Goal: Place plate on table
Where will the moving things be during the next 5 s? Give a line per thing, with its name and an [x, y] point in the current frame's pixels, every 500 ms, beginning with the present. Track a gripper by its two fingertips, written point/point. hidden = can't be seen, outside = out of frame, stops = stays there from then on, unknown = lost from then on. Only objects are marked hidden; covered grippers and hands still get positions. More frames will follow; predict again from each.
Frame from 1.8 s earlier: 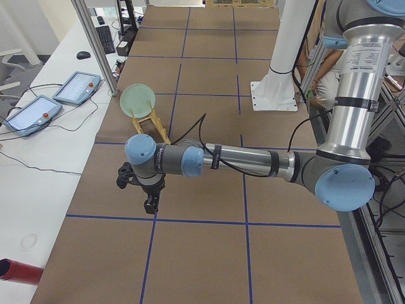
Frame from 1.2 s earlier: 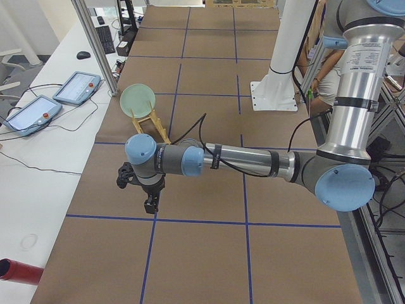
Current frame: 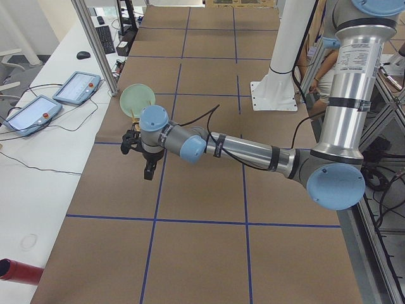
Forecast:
pale green plate: [137, 101] [137, 101] [137, 101] [137, 101] [137, 101] [137, 101] [138, 99] [139, 96] [140, 92] [154, 92] [174, 94]
robot's left gripper: [150, 177]/[156, 158] [150, 130]/[151, 113] [153, 101]/[151, 86] [153, 95]/[150, 83] [146, 91]/[142, 80] [141, 91]/[138, 82] [140, 95]/[137, 88] [138, 94]/[137, 91] [139, 87]/[139, 86] [139, 73]/[139, 72] [154, 68]/[153, 67]

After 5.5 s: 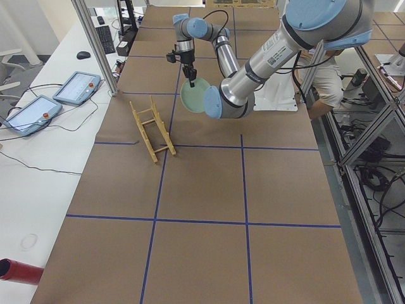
pale green plate: [196, 95] [212, 107] [210, 111] [207, 114] [203, 117] stops
robot's left gripper: [192, 87]/[191, 86] [209, 101]/[208, 101] [208, 105]/[207, 105] [202, 106]/[201, 106] [194, 90]/[189, 87] [163, 74]/[159, 64] [138, 98]/[142, 86] [122, 147]/[132, 131] [145, 180]/[154, 160] [146, 189]/[155, 169] [148, 196]/[157, 176]

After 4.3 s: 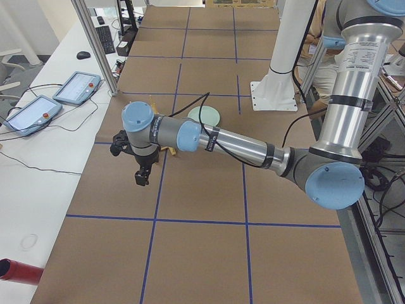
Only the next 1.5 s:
robot's left gripper: [146, 183]/[156, 163] [146, 195]/[155, 174] [152, 199]/[160, 178] [154, 200]/[161, 179]

